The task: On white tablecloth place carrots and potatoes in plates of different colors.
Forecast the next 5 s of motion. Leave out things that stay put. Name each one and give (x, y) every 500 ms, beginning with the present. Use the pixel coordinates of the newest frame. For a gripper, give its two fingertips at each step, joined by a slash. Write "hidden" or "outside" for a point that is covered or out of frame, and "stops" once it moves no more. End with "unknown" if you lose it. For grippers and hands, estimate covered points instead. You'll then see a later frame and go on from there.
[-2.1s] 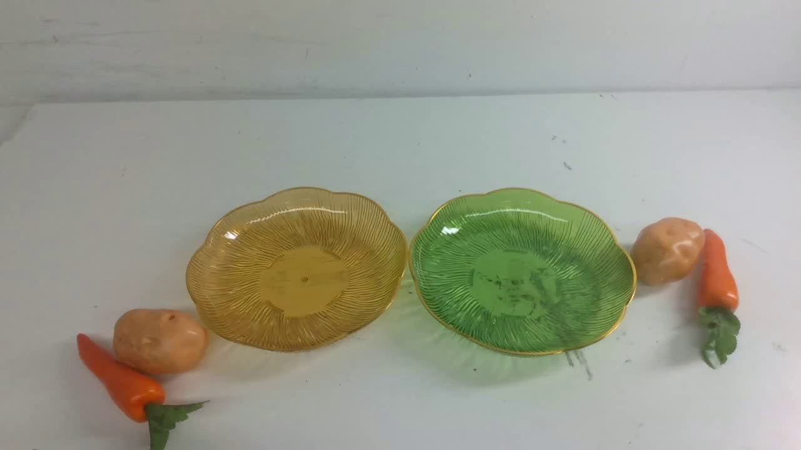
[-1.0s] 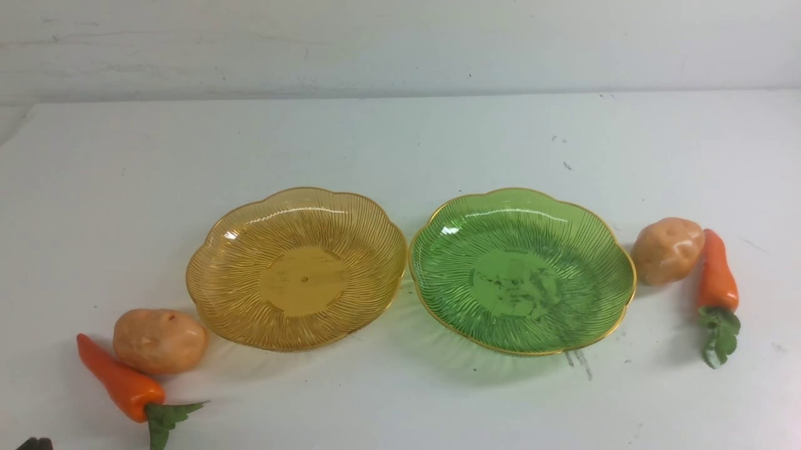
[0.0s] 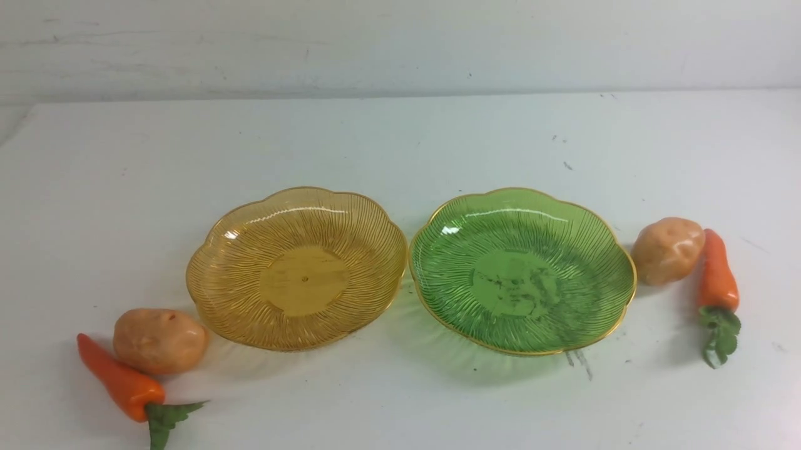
orange carrot with green leaves: (718, 294) (718, 294) (718, 294) (719, 295) (730, 282) (763, 206) (551, 219) (548, 251) (546, 283) stops
robot's left gripper: outside (103, 350)/(103, 350) (87, 379)/(87, 379) (74, 398)/(74, 398) (69, 398)/(69, 398) (69, 394)/(69, 394) (67, 401)/(67, 401) (8, 426)/(8, 426) (94, 389)/(108, 383) (95, 409)/(163, 376) (100, 413)/(160, 388)
robot's right gripper: outside outside outside (711, 276)/(779, 292) (714, 300)/(753, 308) (644, 178)/(681, 187) (519, 230)/(572, 235) (624, 190)/(650, 186) (658, 238)/(669, 236) (626, 237)/(636, 235) (625, 234)/(635, 233)

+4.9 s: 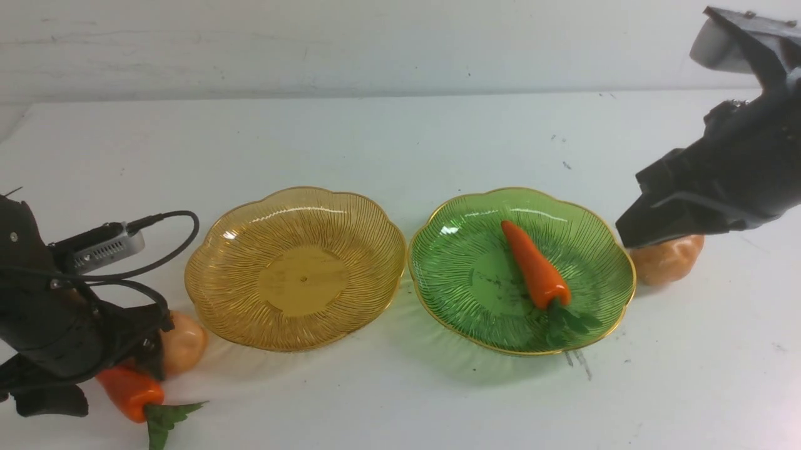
orange carrot with green leaves: (134, 391) (130, 396) (40, 401) (330, 224) (495, 245) (497, 276) stops
tan potato: (160, 341) (163, 335) (166, 333) (164, 333) (164, 333) (164, 333) (164, 333) (163, 334) (160, 337) (131, 340) (102, 331)
robot's left gripper: (101, 413)/(162, 385) (94, 426)/(129, 415) (26, 352)/(64, 344) (363, 188)/(391, 187) (506, 243)/(535, 246) (449, 233)/(508, 248) (299, 148)/(299, 148) (111, 296)/(118, 294) (112, 343)/(177, 318) (93, 350)/(150, 336) (56, 318)/(104, 312)
robot's right gripper: (625, 235)/(635, 233) (624, 234)/(635, 233) (611, 235)/(622, 234) (620, 236)/(630, 235) (653, 238)/(663, 235) (657, 238)/(667, 235) (653, 238)/(664, 236) (642, 235)/(653, 234) stops

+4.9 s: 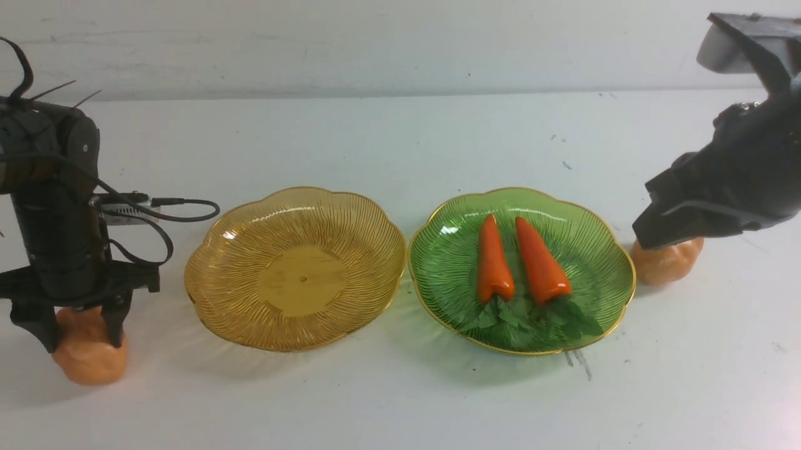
tan potato: (89, 344) (155, 278) (304, 249) (295, 243) (338, 238) (356, 241) (335, 264) (317, 284) (313, 294) (323, 280) (317, 292)
tan potato: (667, 251) (667, 251) (667, 251) (667, 251) (667, 251) (668, 245) (673, 213) (637, 192) (439, 216) (362, 229) (295, 231)
robot's left gripper: (58, 337)/(105, 332) (200, 258)/(239, 250) (283, 257)/(319, 255) (267, 225)/(323, 224) (260, 178)/(262, 178) (225, 110)/(225, 110) (225, 109)/(225, 109) (193, 107)/(193, 107) (149, 97)/(149, 97) (149, 94)/(149, 94) (142, 85)/(142, 85)
robot's right gripper: (643, 238)/(654, 236) (642, 238)/(653, 236) (661, 238)/(672, 235) (730, 222)/(766, 219) (704, 164)/(777, 178) (656, 202)/(719, 217) (639, 235)/(696, 252) (641, 141)/(691, 156) (359, 161)/(408, 164) (326, 216)/(376, 210) (338, 228)/(390, 218)

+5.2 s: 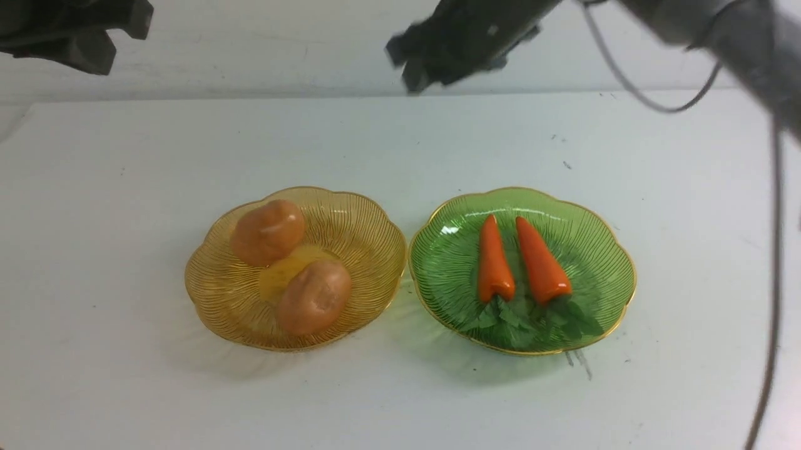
tan potato: (314, 297) (327, 302) stops
tan potato: (268, 233) (295, 229) stops
robot's left gripper: (101, 58)/(101, 58) outside outside outside outside outside outside outside outside stops
robot's right gripper: (394, 107)/(427, 99) outside outside outside outside outside outside outside outside outside outside

